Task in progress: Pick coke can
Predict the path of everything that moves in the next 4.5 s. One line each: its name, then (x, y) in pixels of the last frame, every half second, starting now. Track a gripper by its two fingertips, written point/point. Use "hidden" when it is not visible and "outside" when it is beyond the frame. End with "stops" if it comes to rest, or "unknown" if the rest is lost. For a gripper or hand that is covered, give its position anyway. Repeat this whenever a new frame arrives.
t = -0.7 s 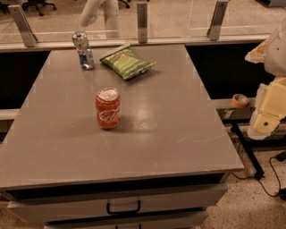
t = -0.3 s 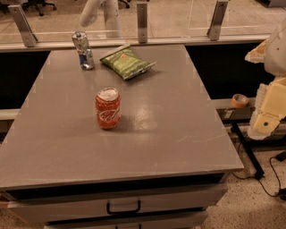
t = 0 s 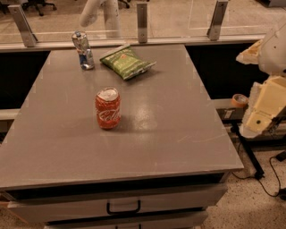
red coke can: (108, 109) (108, 109) (108, 109) (108, 109) (108, 109) (108, 109) (108, 109) (105, 106) (103, 104) (101, 102)
robot gripper: (238, 59)/(245, 134) (200, 65)/(206, 134) (177, 68)/(181, 133) (160, 68)/(162, 132) (146, 73)/(145, 135) (131, 79)/(127, 137) (112, 79)/(107, 135) (98, 82)/(96, 124) (85, 85)/(85, 113) (76, 87)/(77, 106)

